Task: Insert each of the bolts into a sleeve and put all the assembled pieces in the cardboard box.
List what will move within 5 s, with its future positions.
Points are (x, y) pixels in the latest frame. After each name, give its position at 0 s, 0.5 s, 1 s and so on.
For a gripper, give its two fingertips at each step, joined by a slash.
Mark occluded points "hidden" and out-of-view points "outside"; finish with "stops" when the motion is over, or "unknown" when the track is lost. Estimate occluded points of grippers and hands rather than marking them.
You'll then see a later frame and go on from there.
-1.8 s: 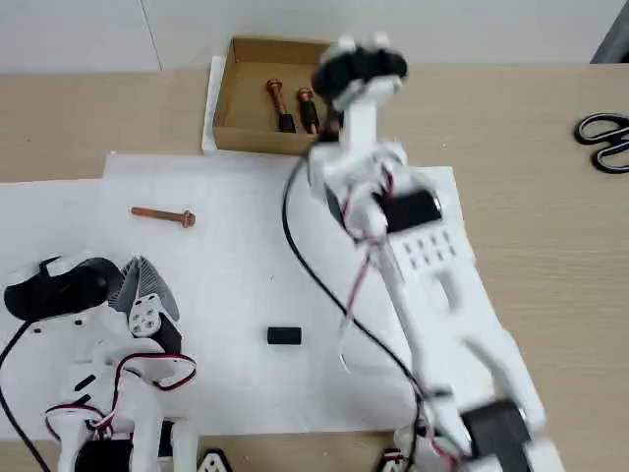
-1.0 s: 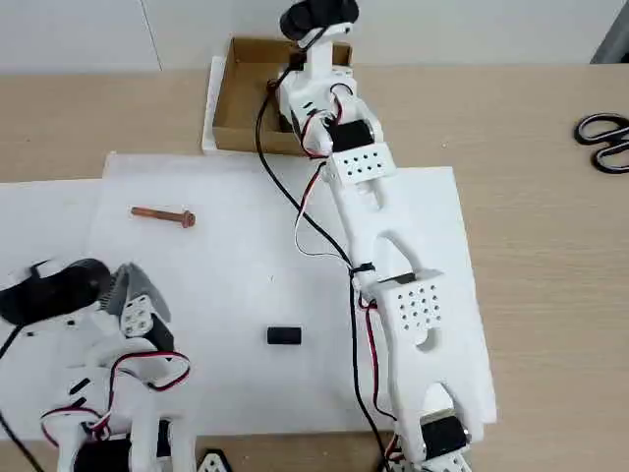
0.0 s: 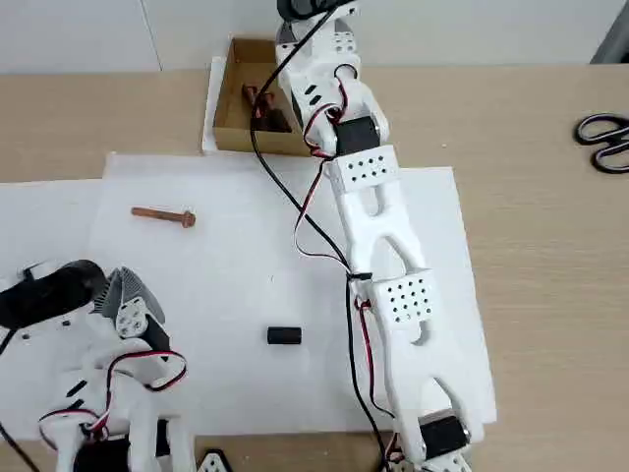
left gripper: (117, 268)/(123, 267) (120, 277)/(126, 276) (119, 277)/(125, 276) (119, 278)/(125, 277) (113, 275)/(119, 273) (111, 274)/(117, 273) (103, 277)/(110, 276) (67, 288)/(75, 286) (60, 295)/(69, 292) (56, 297)/(65, 294) (56, 301)/(64, 298)
right gripper: (284, 26)/(334, 24) (298, 98)/(339, 96) (261, 159)/(298, 147) (289, 246)/(313, 224) (310, 303)/(322, 274) (298, 344)/(303, 311) (289, 347)/(293, 314) (286, 348)/(288, 317) (284, 350)/(286, 319) (283, 349)/(285, 321) (283, 343)/(285, 322)

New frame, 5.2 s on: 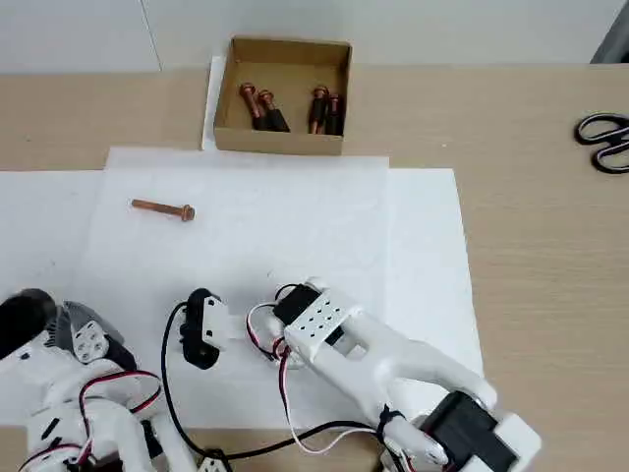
black sleeve: hidden hidden hidden (364, 269) (386, 272) (417, 275) (417, 277) (419, 279) (428, 280) (437, 281) (444, 283)
left gripper: (56, 304)/(65, 301) (56, 304)/(65, 301) (56, 304)/(65, 301) (61, 303)/(69, 300) (64, 250)/(78, 243) (74, 179)/(96, 170) (115, 174)/(136, 184) (126, 201)/(138, 221) (143, 198)/(147, 221) (159, 195)/(157, 221) (166, 197)/(164, 223)
right gripper: (283, 339)/(285, 322) (288, 342)/(291, 324) (300, 336)/(304, 318) (340, 302)/(351, 287) (382, 286)/(398, 272) (411, 287)/(429, 275) (411, 289)/(429, 277) (413, 291)/(431, 280) (422, 292)/(440, 281) (430, 292)/(450, 282) (437, 293)/(457, 284)

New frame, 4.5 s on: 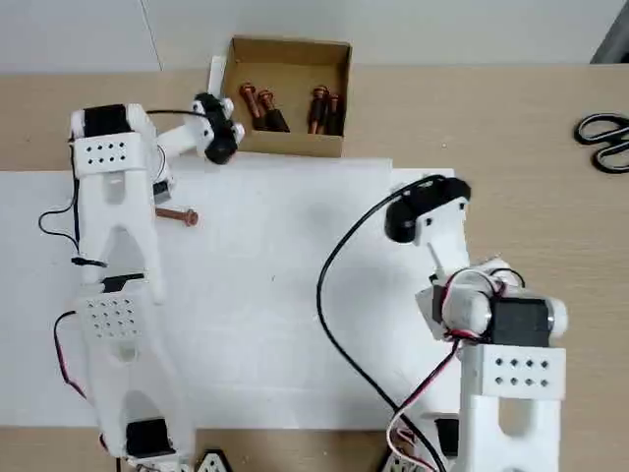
copper bolt: (168, 213) (168, 213) (168, 213) (168, 213) (168, 210) (168, 209) (168, 211) (169, 206) (174, 193) (186, 177) (197, 162)
black sleeve: (437, 281) (444, 283) (451, 285) (457, 286) (457, 287) (457, 287) (457, 287) (457, 286) (452, 283) (436, 278) (421, 272)
left gripper: (159, 195)/(157, 221) (166, 197)/(164, 223) (173, 200)/(171, 224) (179, 202)/(176, 224) (179, 202)/(176, 221) (179, 205)/(176, 218) (179, 208)/(177, 218) (181, 203)/(179, 213) (184, 186)/(186, 195) (188, 165)/(196, 170) (192, 144)/(206, 146)
right gripper: (430, 292)/(450, 282) (437, 293)/(457, 284) (444, 295)/(463, 286) (449, 296)/(469, 287) (449, 297)/(469, 288) (449, 297)/(469, 288) (449, 297)/(469, 288) (450, 296)/(469, 287) (444, 293)/(464, 284) (428, 288)/(449, 279) (413, 282)/(433, 274)

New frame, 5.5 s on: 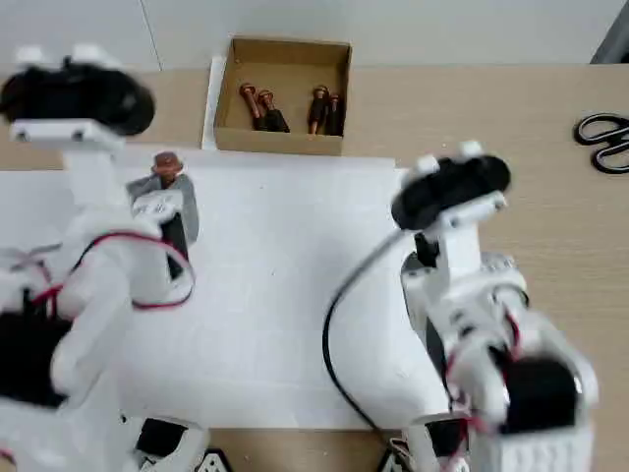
copper bolt: (175, 195) (191, 232) (218, 243) (245, 254) (268, 263) (273, 267) (283, 275) (292, 282) (301, 288) (306, 286) (307, 283)
black sleeve: (427, 252) hidden hidden hidden (294, 303) (296, 303) (300, 301) (305, 299) (309, 296) (312, 294) (314, 288)
left gripper: (158, 174)/(179, 175) (166, 212)/(187, 207) (193, 224)/(216, 219) (220, 236)/(244, 231) (243, 245)/(268, 241) (249, 248)/(273, 244) (259, 257)/(284, 254) (269, 267)/(294, 264) (277, 273)/(304, 272) (278, 267)/(309, 272) (265, 264)/(299, 274)
right gripper: (414, 262)/(438, 254) (396, 278)/(419, 268) (355, 289)/(377, 277) (315, 299)/(335, 285) (282, 307)/(302, 292) (283, 306)/(304, 290) (288, 303)/(309, 286) (294, 300)/(314, 282) (298, 297)/(318, 279) (301, 294)/(321, 277) (301, 290)/(321, 271)

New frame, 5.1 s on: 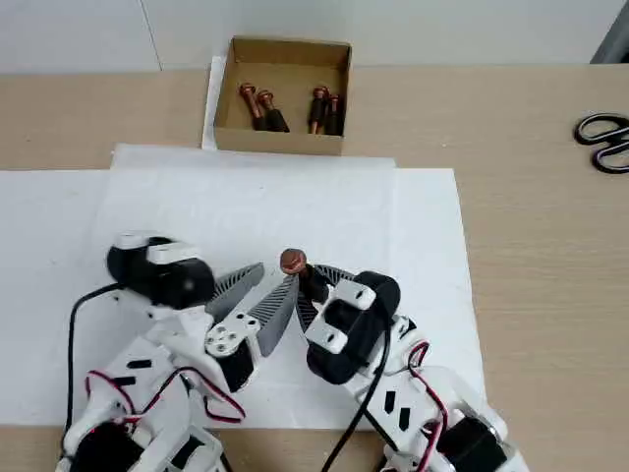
copper bolt: (308, 282) (317, 290) (337, 239) (356, 187) (355, 121) (340, 80) (327, 64) (313, 97) (300, 114) stops
black sleeve: (314, 286) (318, 290) (338, 240) (357, 189) (355, 123) (339, 81) (327, 64) (316, 89) hidden (310, 128) (310, 128)
left gripper: (261, 264)/(296, 274) (245, 255)/(267, 260) (196, 213)/(214, 216) (147, 171)/(160, 172) (128, 147)/(138, 146) (164, 146)/(173, 145) (195, 145)/(203, 144) (191, 142)/(200, 141) (192, 145)/(200, 144) (190, 141)/(199, 140) (181, 148)/(189, 147)
right gripper: (301, 289)/(320, 269) (300, 287)/(322, 267) (320, 238)/(344, 223) (340, 189)/(365, 179) (341, 128)/(365, 121) (327, 88)/(348, 83) (316, 71)/(336, 67) (306, 94)/(327, 90) (301, 90)/(337, 85) (302, 79)/(343, 75) (318, 80)/(356, 76)

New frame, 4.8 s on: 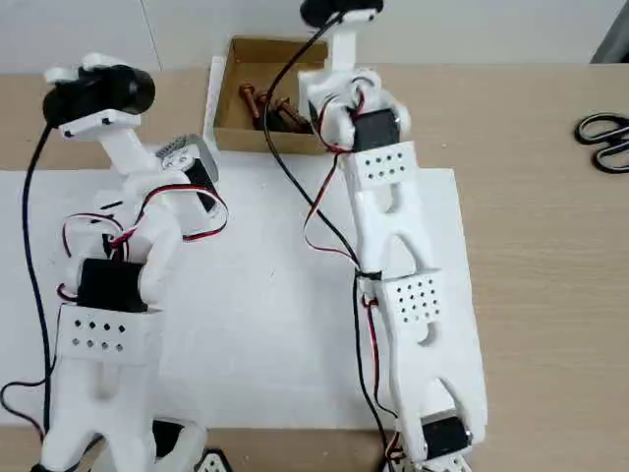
left gripper: (188, 137)/(197, 136) (170, 165)/(178, 164) (159, 219)/(167, 218) (160, 243)/(168, 242) (168, 252)/(175, 251) (182, 262)/(189, 261) (194, 276)/(200, 275) (196, 284)/(202, 283) (198, 291)/(204, 290) (200, 299)/(206, 298) (200, 299)/(206, 298)
right gripper: (305, 81)/(345, 77) (337, 79)/(374, 75) (359, 92)/(392, 88) (397, 181)/(421, 175) (437, 278)/(453, 273) (429, 294)/(439, 290) (435, 286)/(443, 284) (435, 288)/(443, 286) stops

